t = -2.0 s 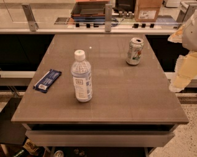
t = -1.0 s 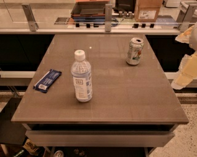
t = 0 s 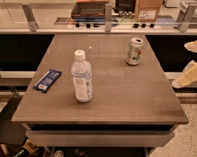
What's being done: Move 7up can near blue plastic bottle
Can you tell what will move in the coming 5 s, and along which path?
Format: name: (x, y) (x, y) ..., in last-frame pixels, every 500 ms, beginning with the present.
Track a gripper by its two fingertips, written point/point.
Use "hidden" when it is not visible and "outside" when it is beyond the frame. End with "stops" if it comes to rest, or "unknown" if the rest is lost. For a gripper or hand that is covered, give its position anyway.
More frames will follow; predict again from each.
robot gripper: (173, 84)/(185, 46) (171, 83)/(186, 49) (168, 80)/(185, 50) (167, 79)/(183, 51) (163, 77)/(180, 53) (159, 74)/(175, 52) (152, 70)/(170, 50) (148, 68)/(163, 49) (143, 66)/(156, 48) (138, 65)/(150, 47) (132, 63)/(145, 46)

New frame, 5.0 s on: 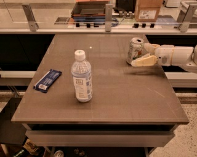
7up can: (135, 51) (135, 51) (134, 51) (134, 51) (136, 52) (136, 55) (133, 55) (126, 60) (118, 67) (107, 73) (101, 76)
robot gripper: (132, 63)/(145, 46) (128, 60)/(139, 45) (125, 55)/(131, 47) (126, 55)/(131, 47) (127, 57)/(131, 48) (128, 61)/(128, 52) (125, 62)/(125, 52) (118, 67)/(117, 56) (109, 75)/(108, 64) (99, 81)/(98, 69) (93, 85)/(93, 72)

